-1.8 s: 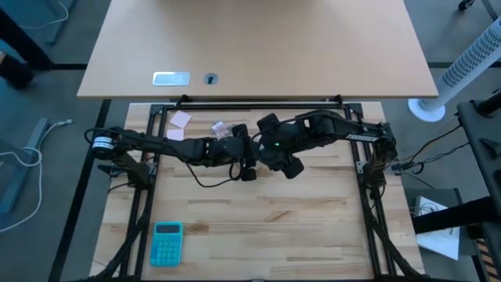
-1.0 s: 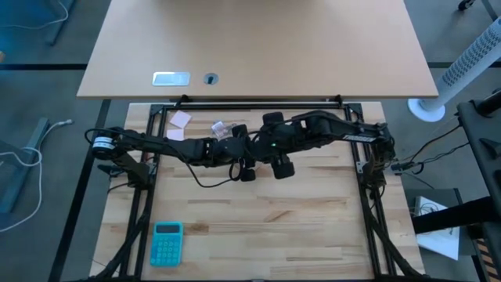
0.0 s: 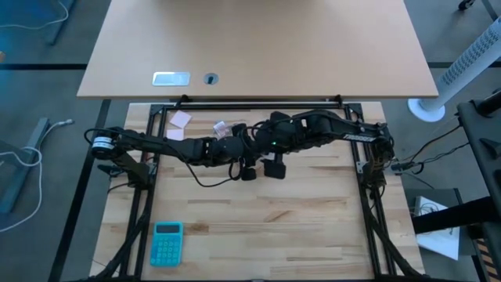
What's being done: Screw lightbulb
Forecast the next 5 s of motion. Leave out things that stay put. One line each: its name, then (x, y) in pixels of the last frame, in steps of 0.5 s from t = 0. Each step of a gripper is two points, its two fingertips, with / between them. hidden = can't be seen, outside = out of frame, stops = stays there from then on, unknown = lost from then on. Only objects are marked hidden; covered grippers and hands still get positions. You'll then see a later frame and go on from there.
robot's right gripper: (262, 160)/(264, 139) (269, 158)/(258, 139) (271, 157)/(257, 140) (270, 155)/(261, 142) (266, 155)/(263, 141) (260, 155)/(266, 140) (261, 158)/(263, 137) (272, 156)/(263, 137) (273, 156)/(261, 139) (267, 153)/(262, 141) (264, 153)/(266, 140)

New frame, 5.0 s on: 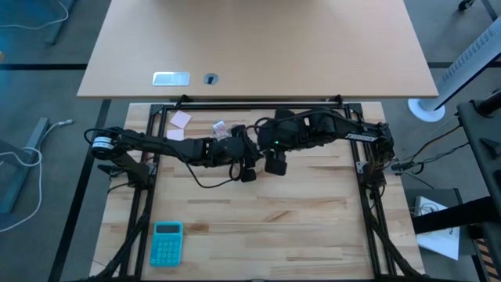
robot's right gripper: (264, 153)/(266, 140) (261, 155)/(268, 140) (269, 159)/(266, 137) (273, 153)/(262, 135) (274, 152)/(262, 135) (271, 152)/(260, 135) (269, 155)/(261, 140) (263, 153)/(262, 140) (258, 151)/(266, 141) (263, 146)/(267, 127) (269, 151)/(261, 135)

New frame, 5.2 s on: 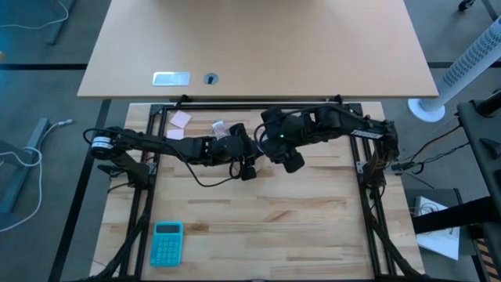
robot's right gripper: (271, 151)/(263, 136) (268, 154)/(261, 137) (266, 154)/(262, 139) (260, 153)/(268, 139) (257, 149)/(271, 146) (267, 154)/(267, 135) (272, 151)/(262, 136) (268, 151)/(258, 137) (268, 150)/(258, 133) (266, 152)/(260, 137) (260, 150)/(265, 136)

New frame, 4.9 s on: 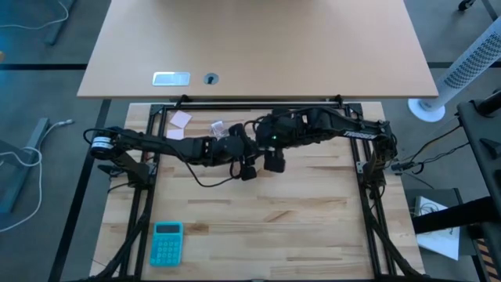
robot's right gripper: (262, 151)/(264, 136) (256, 146)/(269, 142) (264, 151)/(263, 130) (269, 149)/(259, 132) (266, 147)/(259, 133) (261, 146)/(263, 131) (256, 140)/(263, 129) (264, 139)/(263, 118) (271, 154)/(265, 134) (268, 152)/(265, 136) (267, 152)/(267, 137)

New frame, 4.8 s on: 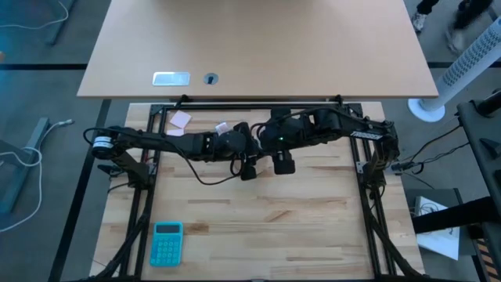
white lightbulb: hidden hidden (261, 140) (264, 139) (268, 142) (267, 145) (266, 149) (265, 152) (265, 153) hidden (265, 152)
round wooden lamp base with socket: (255, 158) (255, 157) (255, 156) (256, 155) (266, 163) (266, 166) (266, 169) stops
robot's left gripper: (263, 144)/(264, 152) (261, 141)/(262, 149) (259, 140)/(261, 148) (259, 140)/(261, 148) (269, 144)/(272, 152) (271, 153)/(273, 160) (271, 153)/(273, 161) (270, 154)/(272, 161) (270, 156)/(272, 164) stops
robot's right gripper: (267, 152)/(266, 138) (265, 149)/(269, 136) (262, 148)/(270, 138) (265, 149)/(274, 130) (280, 141)/(291, 125) (275, 150)/(284, 131) (265, 158)/(272, 139) (265, 156)/(270, 143) (268, 159)/(266, 144) (269, 161)/(264, 146) (262, 164)/(270, 148)

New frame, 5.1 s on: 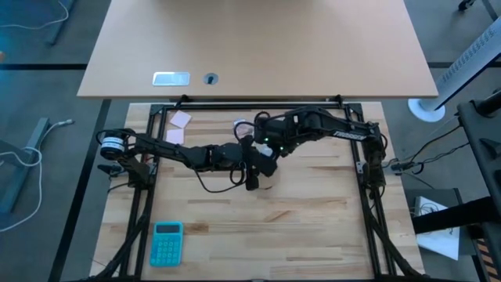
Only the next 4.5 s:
white lightbulb: (265, 152) (265, 152) (265, 152) (265, 152) hidden (266, 151) (272, 150) (278, 148) stops
round wooden lamp base with socket: (266, 173) (266, 173) (266, 173) (266, 173) (263, 172) (261, 171) (268, 171) (276, 171) stops
robot's left gripper: (270, 158)/(271, 165) (270, 157)/(271, 165) (270, 157)/(271, 165) (270, 157)/(271, 165) (270, 157)/(271, 165) (264, 151)/(265, 159) (273, 150)/(275, 157) (281, 153)/(283, 162) (279, 153)/(281, 163) (277, 151)/(279, 161)
robot's right gripper: (262, 163)/(273, 148) (260, 158)/(276, 149) (264, 157)/(273, 149) (268, 162)/(268, 149) (272, 161)/(265, 146) (278, 152)/(278, 133) (282, 146)/(284, 128) stops

